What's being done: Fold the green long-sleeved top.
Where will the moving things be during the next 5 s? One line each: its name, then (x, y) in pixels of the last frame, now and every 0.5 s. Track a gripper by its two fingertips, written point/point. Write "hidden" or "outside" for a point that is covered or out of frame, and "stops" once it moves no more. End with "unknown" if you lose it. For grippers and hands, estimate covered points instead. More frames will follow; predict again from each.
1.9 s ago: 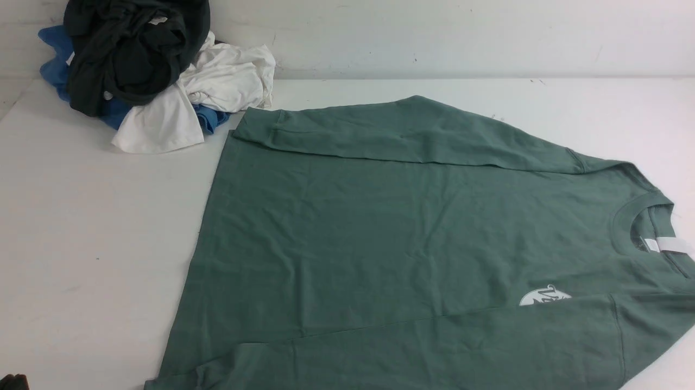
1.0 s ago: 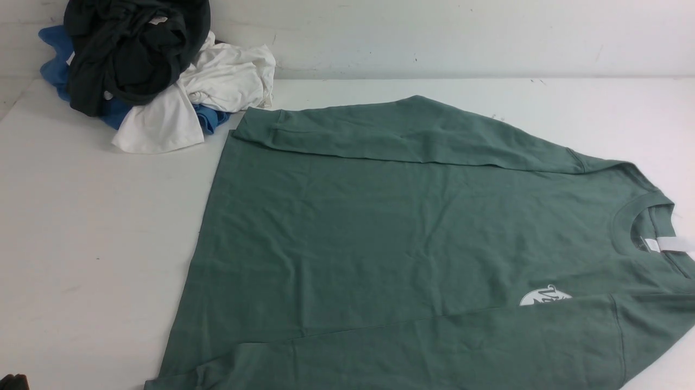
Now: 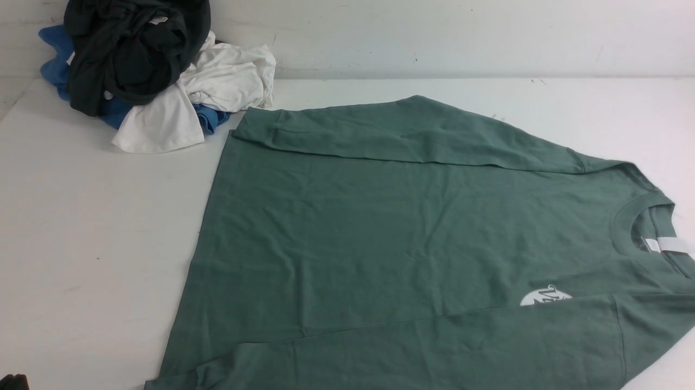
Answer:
robot's left gripper: (20, 389)/(20, 389) (85, 375)/(85, 375) (69, 347)/(69, 347) (4, 362)/(4, 362) (102, 389)/outside outside (161, 387)/(161, 387) (150, 316)/(150, 316) (194, 155)/(194, 155) (225, 133)/(225, 134) (228, 149)/(228, 149)
robot's right gripper: outside outside outside outside (622, 372)/(622, 372) (617, 348)/(617, 348) (618, 347)/(618, 347) (620, 334)/(621, 334) (629, 301)/(630, 301) (608, 299)/(640, 298) (599, 300)/(621, 299)

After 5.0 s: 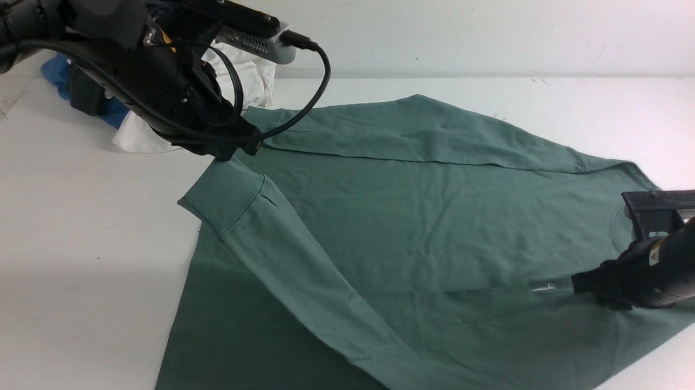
green long-sleeved top: (417, 258) (417, 258) (417, 258) (417, 258) (417, 258) (417, 258) (417, 258) (417, 263) (417, 267) stops
robot's left gripper: (229, 150)/(229, 150) (236, 131)/(236, 131) (238, 166)/(243, 168) (221, 122)/(254, 125) (246, 128)/(275, 129) (246, 122)/(271, 123) (255, 122)/(257, 122) (241, 91)/(243, 91) (251, 138)/(253, 139) (215, 243)/(217, 244) (203, 263)/(219, 271)
robot's right gripper: (601, 300)/(619, 299) (666, 288)/(668, 288) (658, 285)/(669, 284) (631, 207)/(658, 206) (616, 206)/(640, 205) (608, 208)/(633, 207) (602, 216)/(626, 215) (605, 221)/(629, 220) (657, 184)/(686, 183) (628, 198)/(655, 190) (630, 207)/(657, 199)

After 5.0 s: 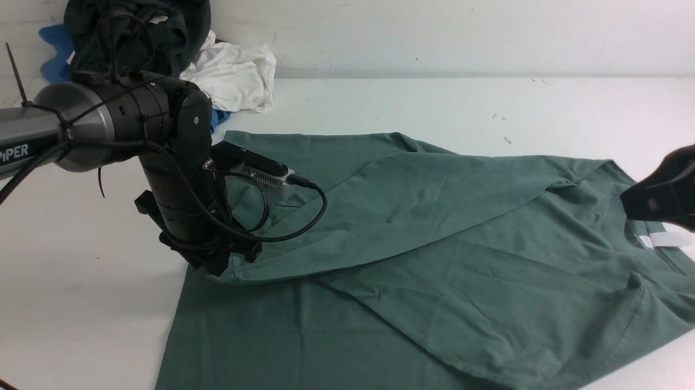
green long-sleeved top: (415, 272) (415, 272) (415, 272) (415, 272) (415, 272) (409, 277) (406, 280) (406, 280) (406, 280) (408, 280) (408, 256)
robot's left gripper: (206, 263)/(219, 270) (190, 300)/(213, 329) outside outside outside outside outside outside outside outside (124, 365)/(125, 366)
robot's right gripper: (630, 206)/(657, 198) (608, 249)/(633, 240) (570, 353)/(588, 330) (580, 374)/(597, 351) (601, 360)/(618, 334) (618, 353)/(640, 306) (577, 386)/(585, 346) outside/(626, 385) (594, 377)/(598, 332) outside/(580, 366) (613, 363)/(614, 360)

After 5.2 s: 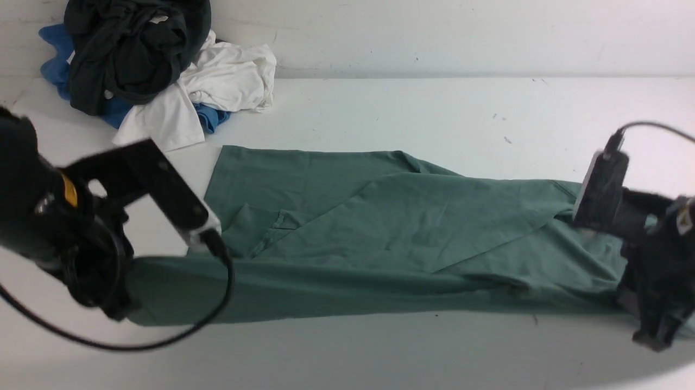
green long-sleeved top: (408, 243) (418, 248) (416, 248) (414, 247) (413, 245) (413, 221) (421, 194) (429, 180) (436, 178) stops
robot's left gripper: (114, 274)/(116, 276) (160, 143)/(161, 145) (221, 269)/(222, 273) (243, 292)/(250, 321) (246, 293)/(246, 293) (200, 215)/(200, 216) (212, 110)/(213, 112) (233, 130)/(234, 132) (249, 125)/(251, 126) (247, 105)/(272, 121) (286, 210)/(286, 210)
robot's right gripper: (627, 313)/(628, 310) (595, 173)/(596, 171) (571, 172)/(572, 170) (565, 172)/(566, 170) (564, 171)/(565, 170) (577, 153)/(579, 151) (588, 135)/(589, 133) (561, 123)/(563, 122) (552, 125)/(554, 124) (582, 111)/(609, 102) (599, 202)/(632, 194)

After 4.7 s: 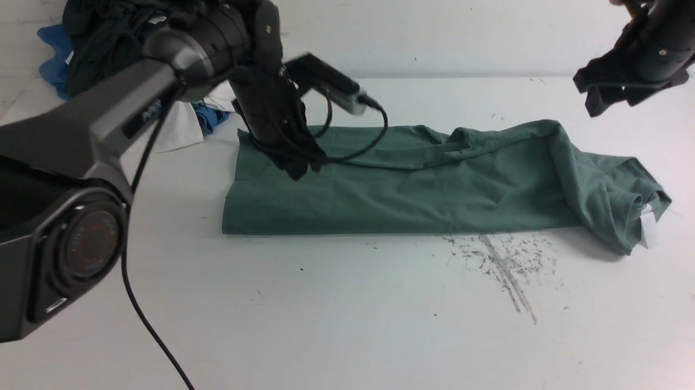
green long-sleeved top: (439, 182) (434, 180) (433, 180) (419, 231) (400, 274) (381, 282) (382, 282) (380, 278) (376, 274) stops
robot's left gripper: (288, 164)/(299, 173) (280, 206)/(280, 206) (276, 207)/(276, 207) (238, 248)/(238, 248) (187, 328)/(187, 328) (184, 317)/(184, 317) (201, 235)/(201, 235) (192, 286)/(192, 286) (187, 304)/(187, 304) stops
robot's right gripper: (591, 112)/(625, 103) (586, 246)/(617, 238) (593, 238)/(597, 237) (652, 183)/(656, 182) (668, 214)/(671, 214) (641, 258)/(653, 258) (528, 185)/(547, 179) (369, 252)/(370, 251) (371, 199)/(371, 199) (387, 218)/(387, 218) (369, 223)/(369, 223)

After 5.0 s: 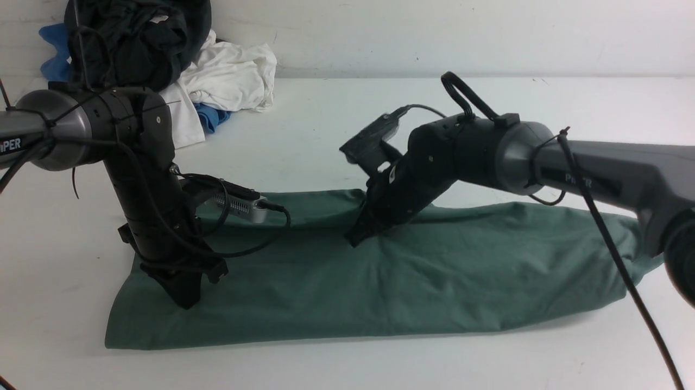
green long-sleeved top: (375, 270) (375, 269) (375, 269) (371, 269) (365, 269) (444, 265) (473, 265) (436, 269) (431, 268) (428, 266) (409, 265)
robot's left gripper: (189, 304)/(189, 304) (189, 313)/(189, 313) (192, 309)/(192, 309) (193, 309)/(193, 309) (193, 309)/(193, 309) (206, 279)/(206, 279) (200, 214)/(200, 214) (199, 212)/(199, 212) (290, 207)/(290, 207) (350, 226)/(350, 226) (328, 287)/(328, 287)
robot's right gripper: (369, 223)/(369, 223) (439, 154)/(439, 154) (628, 203)/(628, 203) (633, 251)/(676, 258) (578, 273)/(625, 282) outside (583, 108)/(588, 107) (340, 197)/(349, 194) (423, 89)/(456, 72) (515, 190)/(521, 187) (483, 270)/(483, 270)

